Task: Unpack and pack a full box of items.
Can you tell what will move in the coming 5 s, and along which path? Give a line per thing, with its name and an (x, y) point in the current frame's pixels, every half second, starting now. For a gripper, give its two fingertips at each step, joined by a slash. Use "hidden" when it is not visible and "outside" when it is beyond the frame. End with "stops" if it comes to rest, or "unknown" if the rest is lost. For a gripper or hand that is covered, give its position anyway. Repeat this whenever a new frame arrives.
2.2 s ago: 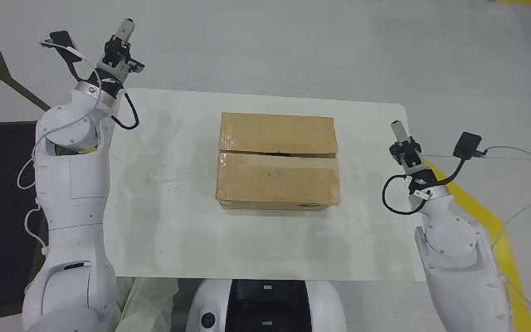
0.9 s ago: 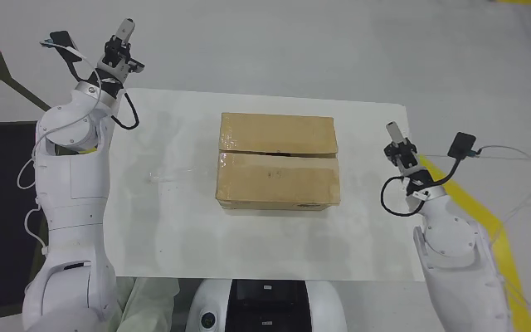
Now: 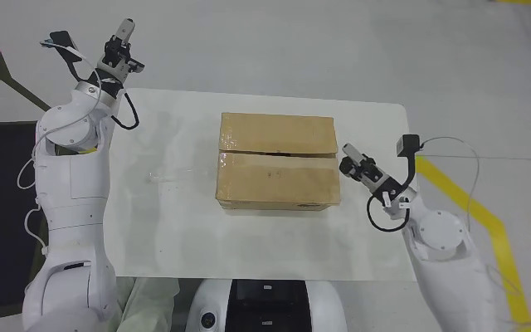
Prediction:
robot's right gripper: (346, 145)/(344, 159) (339, 148)/(336, 162) (349, 148)/(336, 161) (354, 163)/(334, 169) (351, 197)/(323, 193) (328, 238)/(305, 223) (303, 270)/(292, 244) (288, 266)/(296, 244) (287, 253)/(302, 236) (291, 244)/(308, 231) (293, 243)/(305, 228)

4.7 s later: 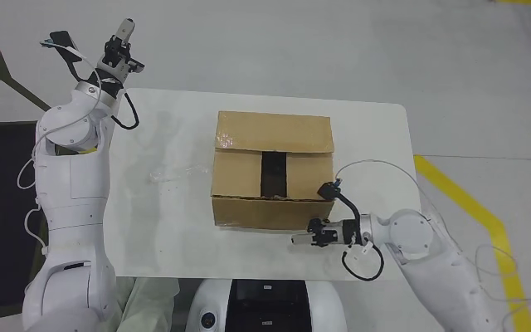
robot's left gripper: (136, 55)/(129, 20) (136, 55)/(129, 20) (136, 55)/(129, 20) (136, 55)/(129, 20) (136, 55)/(129, 20) (136, 55)/(129, 20) (151, 68)/(141, 34) (188, 107)/(170, 86) (205, 131)/(185, 116) (211, 135)/(188, 115) (231, 163)/(207, 146)
robot's right gripper: (292, 240)/(309, 227) (299, 240)/(304, 224) (337, 186)/(331, 187) (370, 157)/(359, 164) stops

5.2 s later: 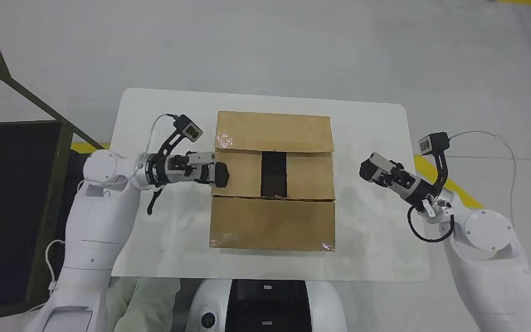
robot's left gripper: (232, 175)/(210, 156) (226, 186)/(209, 165) (226, 169)/(212, 147) (228, 146)/(203, 115) (234, 122)/(199, 87) (246, 99)/(218, 65) (241, 81)/(216, 44) (233, 81)/(216, 43) (229, 96)/(222, 62) (225, 98)/(218, 65) (204, 56)/(182, 22)

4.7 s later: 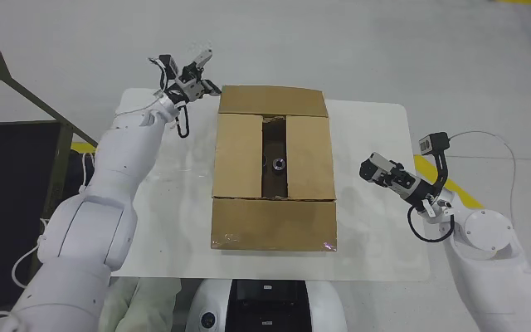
robot's left gripper: (219, 83)/(208, 50) (199, 57)/(176, 25) (162, 69)/(135, 42) (145, 67)/(116, 42) stops
robot's right gripper: (373, 155)/(362, 164) (373, 155)/(362, 164) (373, 155)/(362, 164) (373, 155)/(362, 164) (373, 155)/(362, 164) (365, 152)/(358, 161) (310, 163)/(315, 171) (279, 169)/(291, 178) (279, 168)/(291, 178) (255, 168)/(270, 179) (245, 168)/(257, 183)

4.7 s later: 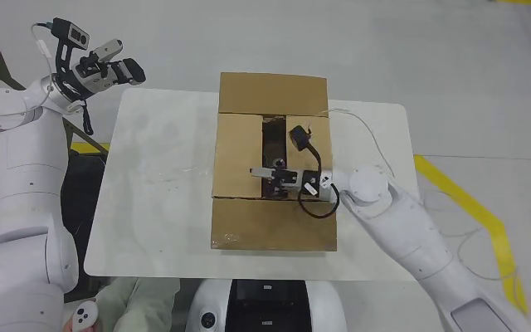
robot's left gripper: (145, 67)/(116, 42) (145, 67)/(116, 42) (145, 67)/(116, 42) (145, 67)/(116, 42) (145, 67)/(116, 42) (160, 78)/(130, 57) (181, 107)/(163, 88) (180, 115)/(173, 97) (188, 127)/(190, 112) (193, 129)/(197, 113) (190, 108)/(189, 93)
robot's right gripper: (251, 170)/(265, 183) (249, 160)/(256, 178) (237, 158)/(240, 173) (198, 159)/(212, 169) (168, 183)/(193, 185) (160, 196)/(191, 192) (166, 197)/(196, 192) (207, 182)/(228, 179) (262, 169)/(271, 170) (276, 169)/(282, 172) (282, 174)/(288, 175)

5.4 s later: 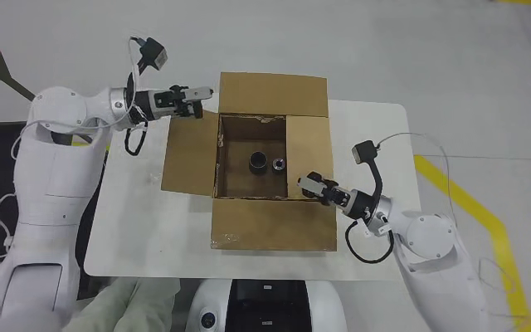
robot's left gripper: (207, 105)/(210, 92) (234, 110)/(248, 100) (233, 110)/(248, 100) (261, 122)/(286, 114) (281, 138)/(313, 135) (282, 137)/(314, 133) (294, 127)/(318, 120) (303, 127)/(323, 118) (305, 118)/(319, 110) (264, 98)/(274, 94) (223, 105)/(225, 97)
robot's right gripper: (300, 181)/(304, 181) (312, 185)/(314, 186) (312, 185)/(314, 186) (308, 199)/(308, 197) (306, 207)/(305, 207) (303, 207)/(303, 209) (293, 208)/(293, 214) (289, 204)/(288, 215) (314, 183)/(304, 195) (347, 179)/(334, 183) (360, 166)/(352, 175)

